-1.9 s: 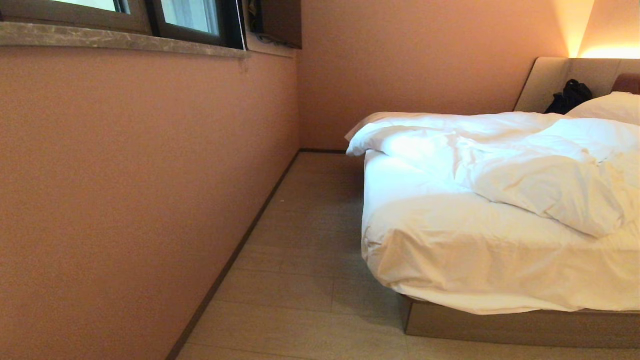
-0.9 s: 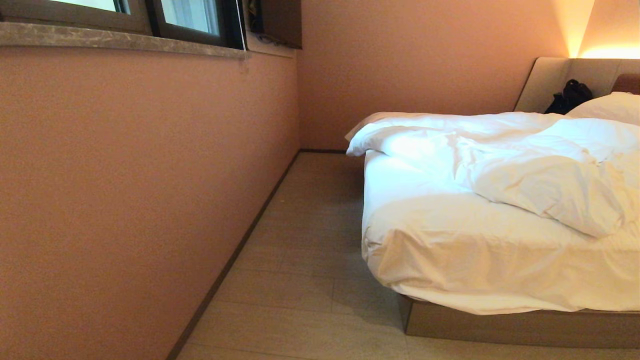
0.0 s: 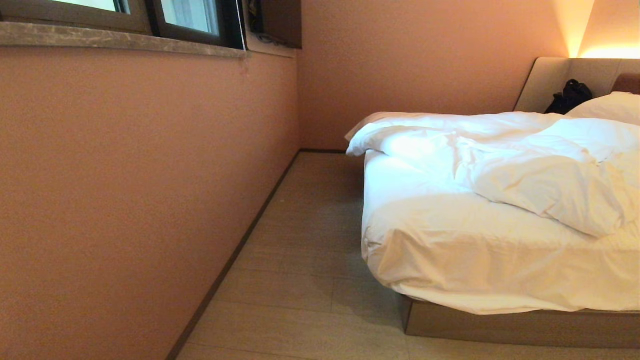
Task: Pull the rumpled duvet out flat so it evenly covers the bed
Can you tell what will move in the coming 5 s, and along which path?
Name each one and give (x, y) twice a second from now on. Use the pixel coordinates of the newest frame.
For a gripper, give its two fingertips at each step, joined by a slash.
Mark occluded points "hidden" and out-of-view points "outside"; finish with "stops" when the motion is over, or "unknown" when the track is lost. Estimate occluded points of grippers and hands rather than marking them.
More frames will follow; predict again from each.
white duvet: (525, 160) (525, 160) (529, 163) (537, 168) (537, 168) (545, 174) (552, 180) (557, 184) (549, 186) (529, 189) (510, 192)

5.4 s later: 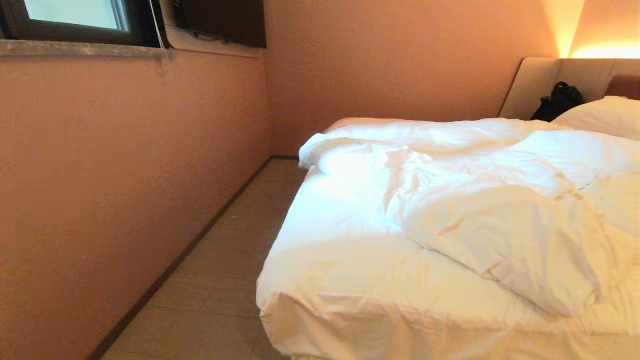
white duvet: (495, 194) (472, 195) (450, 195) (425, 194) (397, 194) (380, 194) (371, 195) stops

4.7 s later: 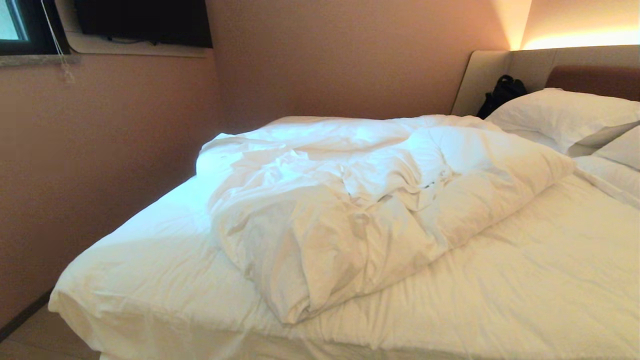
robot's right gripper: outside outside (587, 193)/(588, 193) (534, 173)/(534, 173) (492, 180)/(492, 181) (463, 187)/(463, 187) (450, 180)/(450, 180) (432, 173)/(432, 173) (422, 186)/(422, 186) (419, 189)/(425, 190) (410, 191)/(434, 193)

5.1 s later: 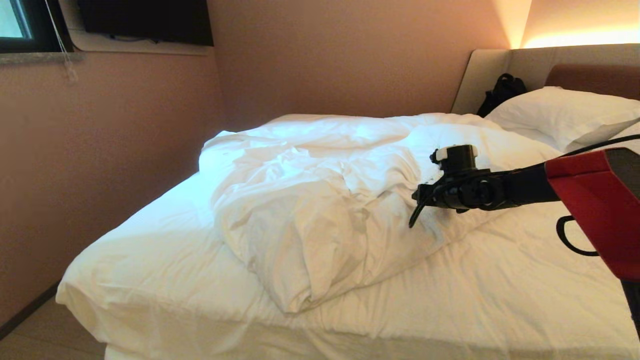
robot's right gripper: (409, 193)/(435, 194) (406, 210)/(433, 210) (419, 212)/(420, 212) (428, 188)/(428, 188) (464, 168)/(464, 168) (491, 219)/(491, 219) (477, 219)/(484, 220) (457, 178)/(488, 183) (421, 136)/(457, 142) (408, 160)/(443, 166) (416, 157)/(454, 166)

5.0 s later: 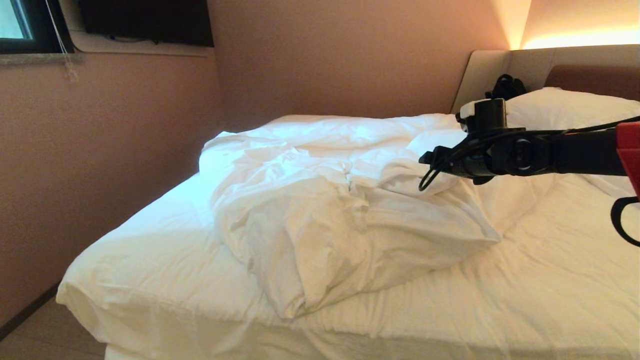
white duvet: (373, 196) (373, 196) (373, 196) (373, 196) (373, 196) (374, 195) (382, 194) (394, 193) (402, 195) (406, 200) (410, 204)
robot's right gripper: (416, 157)/(454, 166) (430, 154)/(468, 168) (428, 161)/(461, 180) (420, 163)/(439, 178) (426, 177)/(426, 177) (435, 158)/(435, 158) (492, 105)/(492, 105) (581, 56)/(581, 56) outside outside outside

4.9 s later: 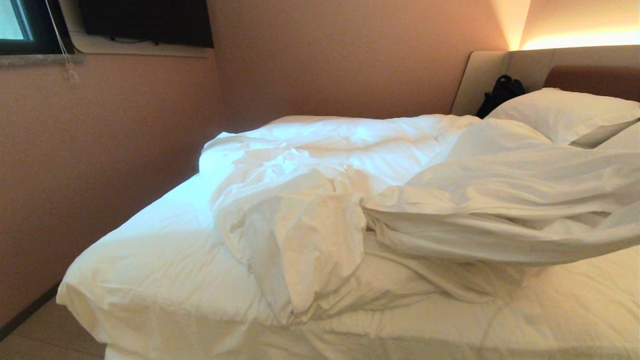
robot's right gripper: outside outside outside (587, 150)/(600, 162) (495, 174)/(496, 174) (454, 207)/(454, 207) (421, 222)/(443, 226) (419, 215)/(461, 211) (418, 226)/(465, 204) (407, 233)/(452, 200) (393, 224)/(437, 194)

